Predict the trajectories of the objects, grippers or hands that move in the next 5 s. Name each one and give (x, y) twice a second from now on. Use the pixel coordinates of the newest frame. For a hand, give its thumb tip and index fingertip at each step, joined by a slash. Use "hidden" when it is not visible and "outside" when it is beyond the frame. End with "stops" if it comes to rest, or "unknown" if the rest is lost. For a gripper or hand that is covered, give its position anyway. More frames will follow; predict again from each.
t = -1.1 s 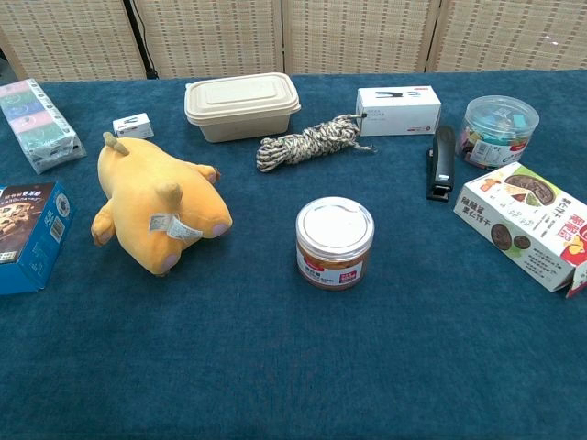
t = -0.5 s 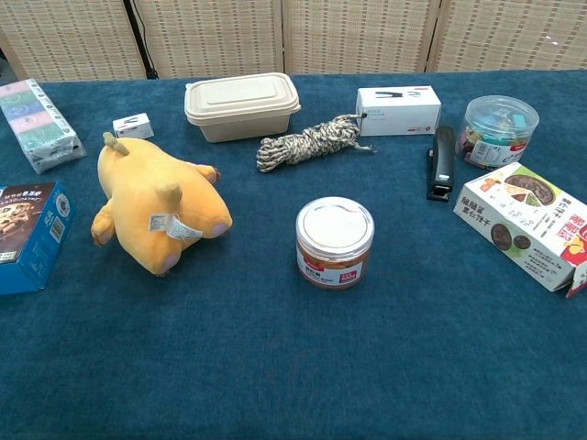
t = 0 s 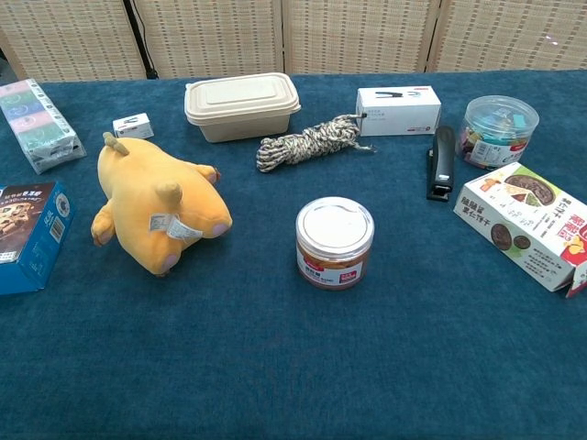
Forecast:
yellow plush dinosaur: (158, 202) (158, 202) (162, 205) (168, 207) (167, 205) (163, 200) (162, 201) (164, 209) (162, 200) stops
five-fingered robot hand: outside (115, 147)/(161, 80) (199, 195)/(237, 136) (224, 247)/(278, 177) (230, 274)/(300, 191) (222, 237)/(285, 159) (212, 181)/(252, 121) (217, 241)/(272, 177) (205, 299)/(293, 214) (201, 234)/(286, 150) (208, 189)/(254, 129)

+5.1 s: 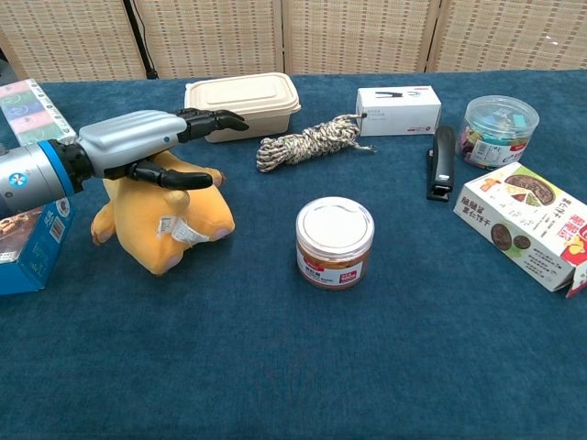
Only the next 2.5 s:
five-fingered robot hand: (210, 181)/(247, 127) (216, 232)/(266, 175) (207, 289)/(288, 210) (191, 285)/(293, 192) (65, 143)/(152, 66) outside

